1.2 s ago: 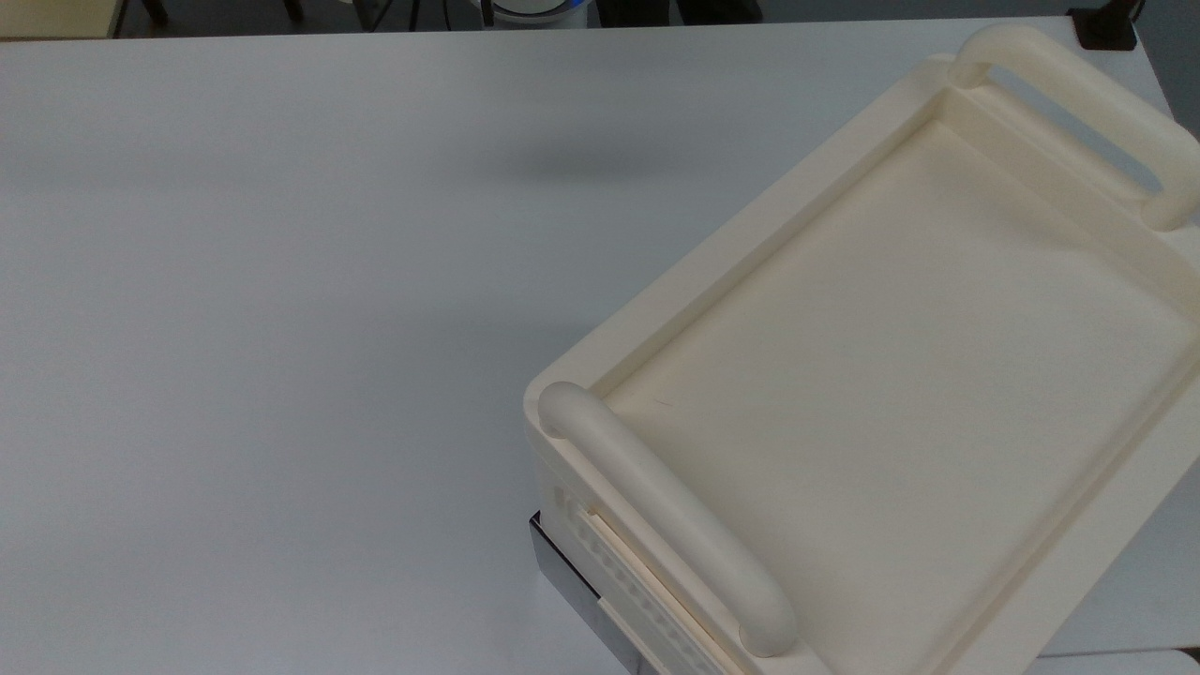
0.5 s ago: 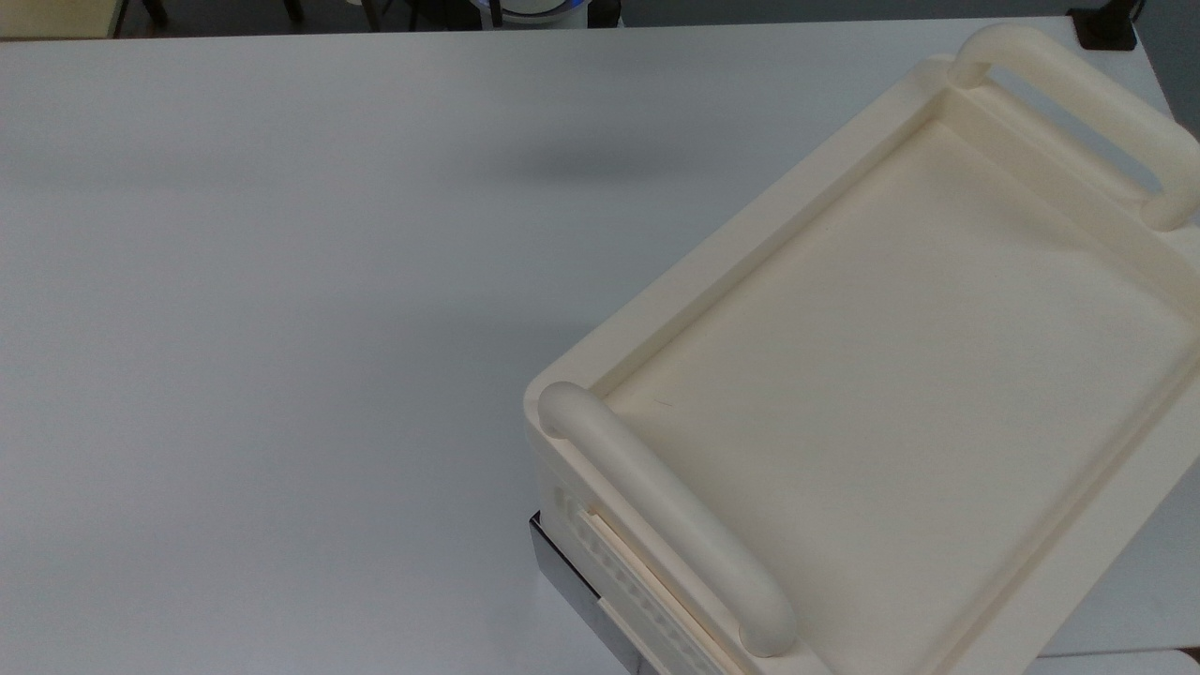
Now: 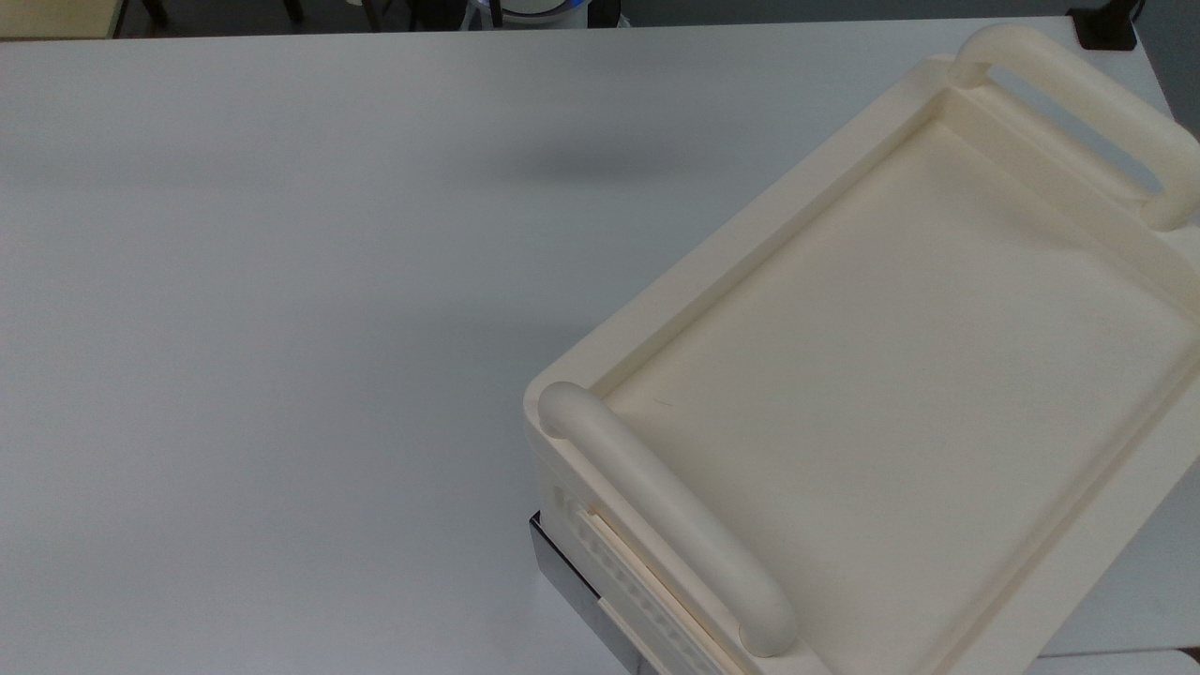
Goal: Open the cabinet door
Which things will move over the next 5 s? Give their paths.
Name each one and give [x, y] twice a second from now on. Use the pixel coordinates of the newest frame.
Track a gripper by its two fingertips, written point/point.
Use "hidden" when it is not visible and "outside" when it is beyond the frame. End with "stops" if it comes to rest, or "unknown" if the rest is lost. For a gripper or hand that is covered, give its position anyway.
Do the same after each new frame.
gripper: [389, 30]/[499, 27] [390, 31]/[501, 28] [388, 33]/[498, 26] [388, 36]/[496, 15] [439, 34]/[541, 6] [538, 74]/[611, 47] [634, 98]/[700, 66] [735, 141]/[775, 119] [785, 177]/[823, 154] [821, 192]/[841, 179] [825, 190]/[839, 181]

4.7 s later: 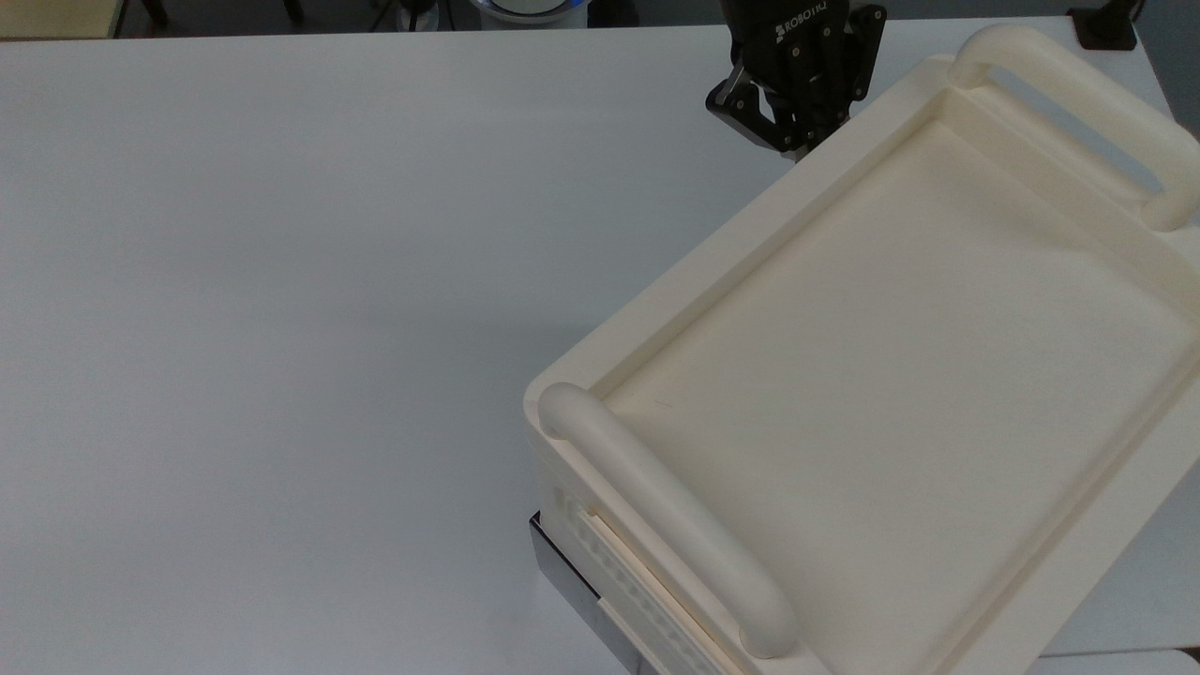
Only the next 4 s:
cream cabinet door with copper handle: hidden hidden [685, 258] [612, 239] [513, 249] [441, 282] [401, 314] [387, 325] [389, 324]
gripper: [825, 190]/[839, 181] [824, 188]/[838, 179] [740, 138]/[755, 129] [617, 106]/[637, 96] [352, 95]/[449, 67] [200, 46]/[315, 29] [247, 5]/outside outside outside

